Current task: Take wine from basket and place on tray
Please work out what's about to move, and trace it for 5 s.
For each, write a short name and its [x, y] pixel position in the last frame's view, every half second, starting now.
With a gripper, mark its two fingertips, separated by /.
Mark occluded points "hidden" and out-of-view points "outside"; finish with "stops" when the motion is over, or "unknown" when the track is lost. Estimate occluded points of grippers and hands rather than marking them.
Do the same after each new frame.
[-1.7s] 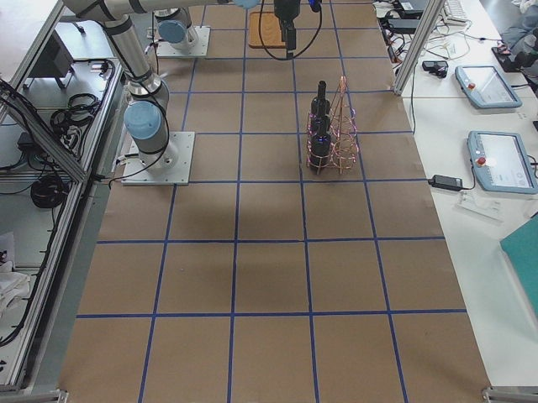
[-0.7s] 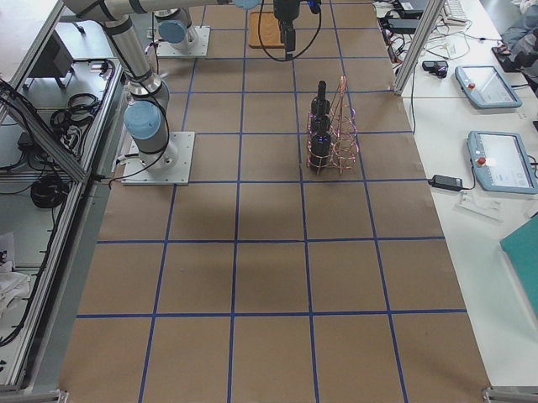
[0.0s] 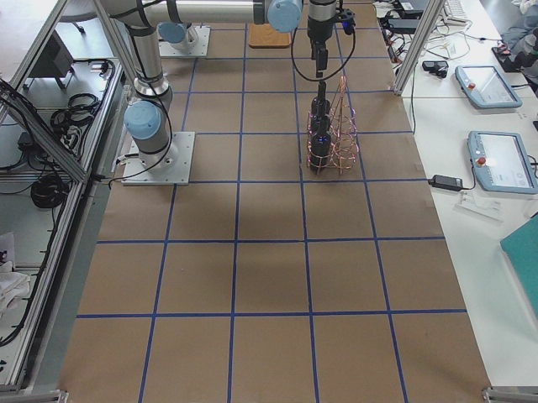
dark wine bottle: [320, 128] [320, 128] [320, 128] [316, 120] [310, 108] [295, 96] [285, 83] [283, 74] [285, 69] [288, 65] [288, 65]
robot's right gripper: [314, 60]/[318, 77] [323, 86]/[326, 103] [321, 98]/[323, 113] [320, 105]/[322, 111] [317, 87]/[319, 93] [291, 65]/[292, 71] [282, 53]/[282, 58] [285, 35]/[284, 40] [286, 33]/[285, 38] [287, 30]/[285, 41] [297, 31]/[297, 45]

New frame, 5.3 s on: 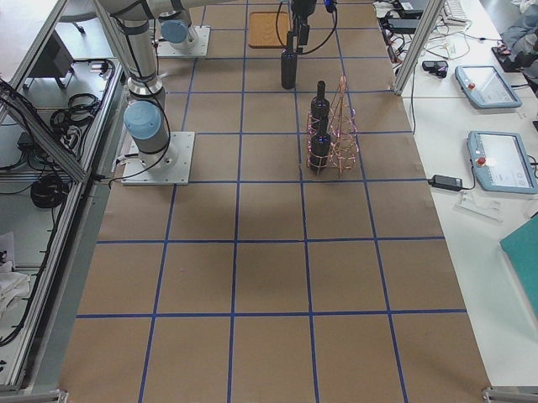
robot's left gripper: outside outside [286, 9]/[280, 19] [294, 25]/[288, 35] [298, 33]/[291, 43] [299, 39]/[293, 49] [297, 42]/[291, 51] [294, 42]/[289, 49] [296, 41]/[290, 48] [297, 40]/[290, 48] [295, 44]/[292, 48]
robot's right gripper: [295, 38]/[299, 54] [293, 47]/[298, 63] [302, 43]/[308, 59] [302, 43]/[305, 60] [299, 44]/[300, 61] [299, 44]/[300, 61] [299, 43]/[299, 60] [297, 41]/[296, 57] [300, 46]/[298, 61] [302, 54]/[302, 69] [300, 54]/[301, 70]

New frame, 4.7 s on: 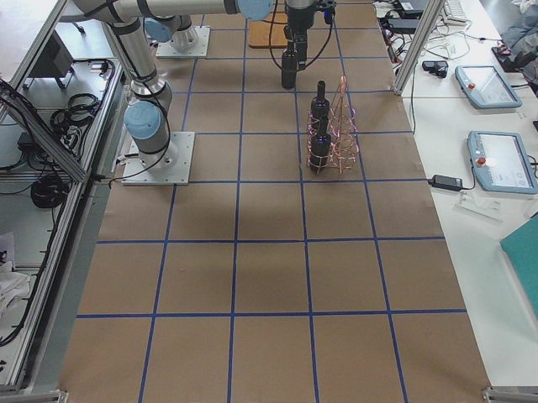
dark wine bottle: [288, 65] [288, 65] [288, 65] [288, 65] [288, 65] [288, 53] [287, 39] [283, 18] [280, 11] [276, 11] [273, 11]
robot's left gripper: [295, 43]/[292, 48] [295, 44]/[292, 48] [295, 44]/[292, 48] [296, 42]/[290, 49] [295, 42]/[290, 49] [293, 41]/[290, 44] [294, 18]/[291, 22] outside outside stops

